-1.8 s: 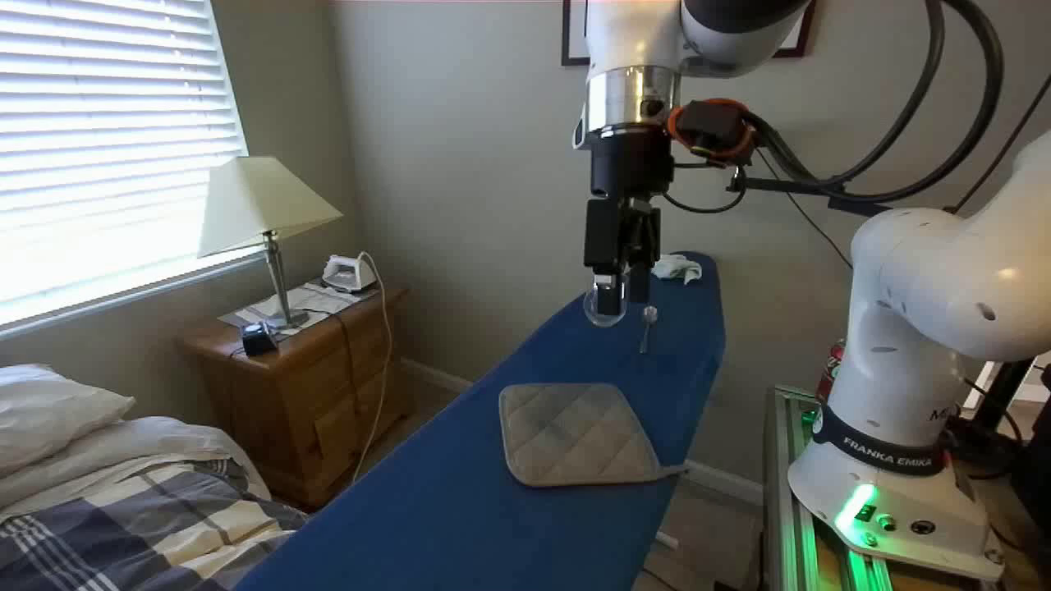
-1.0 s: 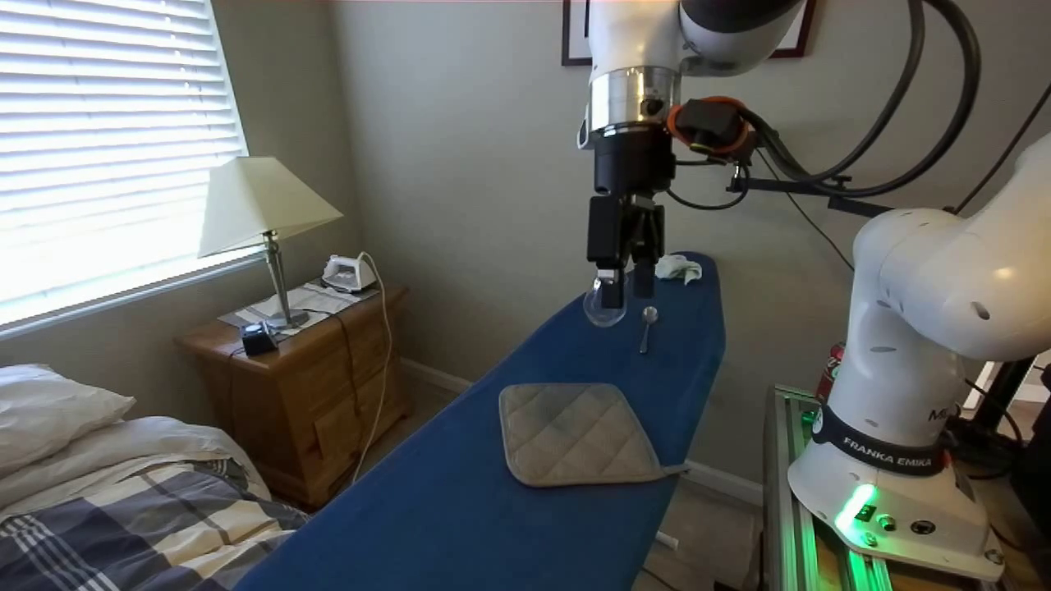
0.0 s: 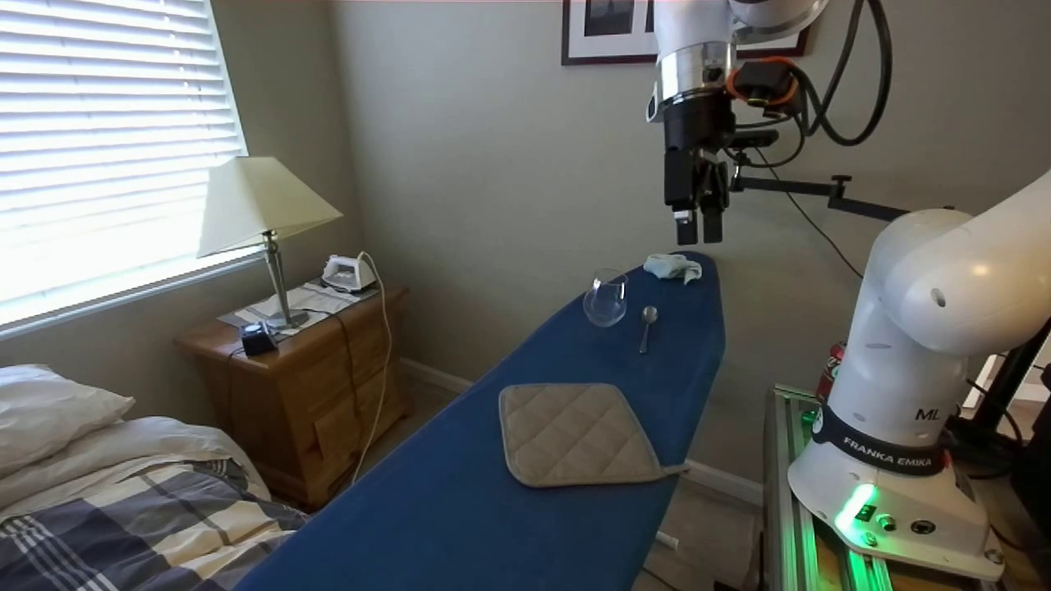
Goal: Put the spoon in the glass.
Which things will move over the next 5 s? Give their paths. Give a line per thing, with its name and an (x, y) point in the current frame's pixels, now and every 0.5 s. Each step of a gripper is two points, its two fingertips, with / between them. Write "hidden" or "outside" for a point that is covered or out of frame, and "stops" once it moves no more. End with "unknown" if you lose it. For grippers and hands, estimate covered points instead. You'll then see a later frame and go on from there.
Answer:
gripper: (712, 242)/(688, 245) (712, 236)/(683, 238) (693, 246)/(675, 244) (684, 245)/(670, 242) (684, 252)/(670, 250) (686, 269)/(677, 271) (680, 282)/(673, 285) (671, 295)/(666, 296) (663, 304)/(661, 305) (660, 307)/(659, 307) (656, 310)/(656, 310)

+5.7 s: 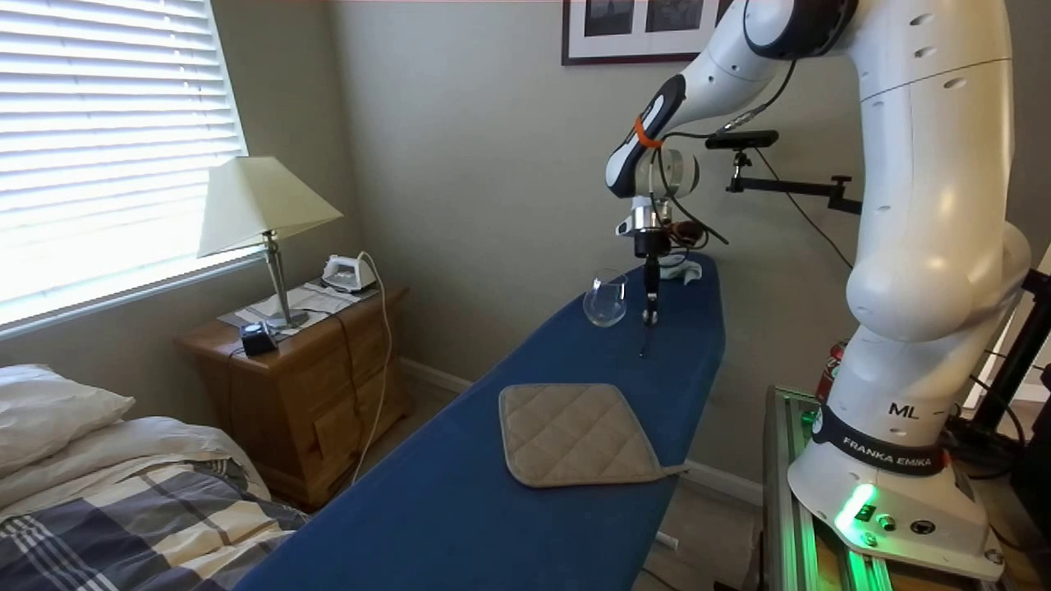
gripper: (654, 311)/(655, 311) (651, 314)/(651, 314) (649, 307)/(649, 307) (650, 280)/(650, 279) (653, 263)/(653, 260) (659, 286)/(660, 280) (651, 302)/(652, 295) (646, 315)/(647, 307) (645, 316)/(646, 307) stops

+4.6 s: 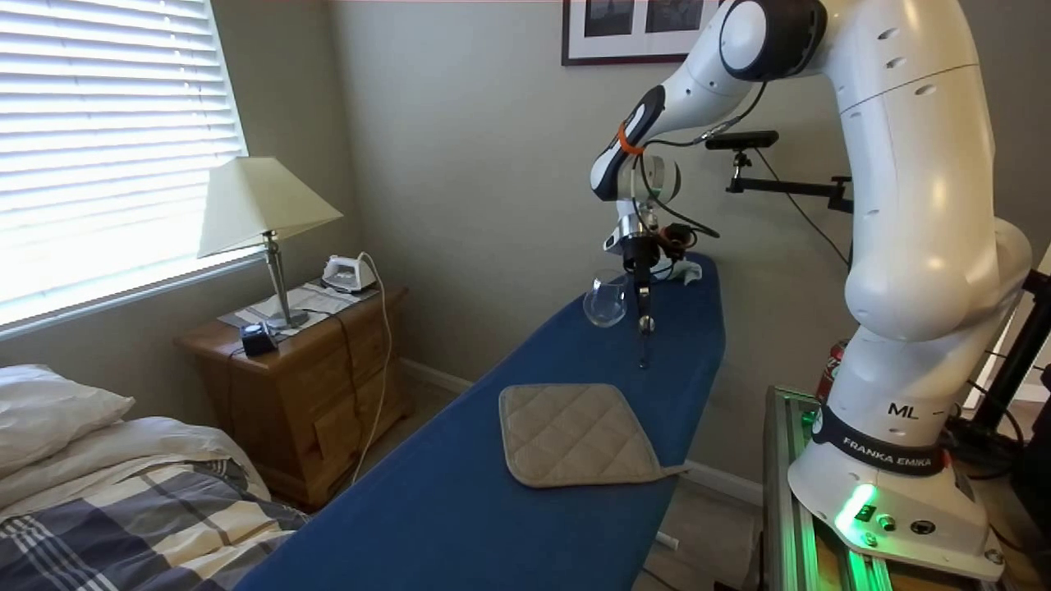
metal spoon: (645, 338) (645, 340) (645, 343) (645, 346) (645, 346) (645, 346) (645, 350) (644, 353) (640, 340) (634, 305) (634, 266)
gripper: (648, 319)/(648, 309) (649, 323)/(650, 315) (650, 322)/(650, 320) (650, 325)/(650, 320) (651, 328)/(651, 316) (651, 330)/(651, 319) (652, 333)/(651, 329) (652, 332)/(652, 332) (651, 323)/(651, 322) (642, 279)/(642, 278) (648, 240)/(648, 240)

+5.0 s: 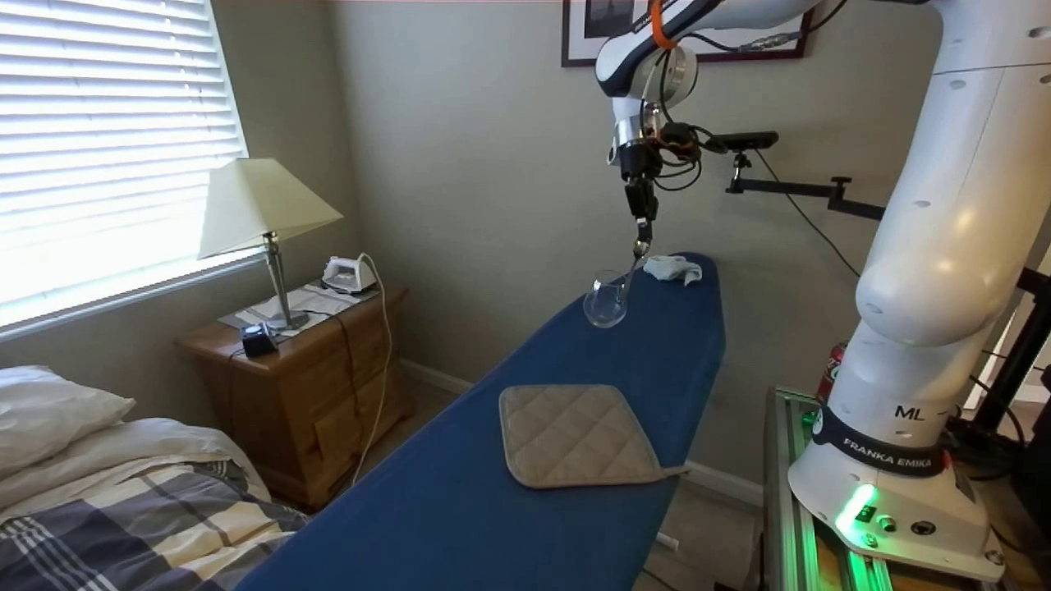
metal spoon: (634, 266) (641, 247) (640, 241) (637, 238) (634, 240) (629, 249) (624, 258) (620, 264) (617, 271) (622, 282) (621, 286)
gripper: (648, 240)/(648, 240) (657, 216)/(656, 216) (661, 201)/(659, 202) (657, 200)/(656, 200) (651, 212)/(649, 213) (645, 220)/(643, 220) (640, 227)/(639, 228) (636, 233)/(635, 233) (632, 235)/(630, 235) (632, 234)/(625, 236) (631, 229)/(611, 234)

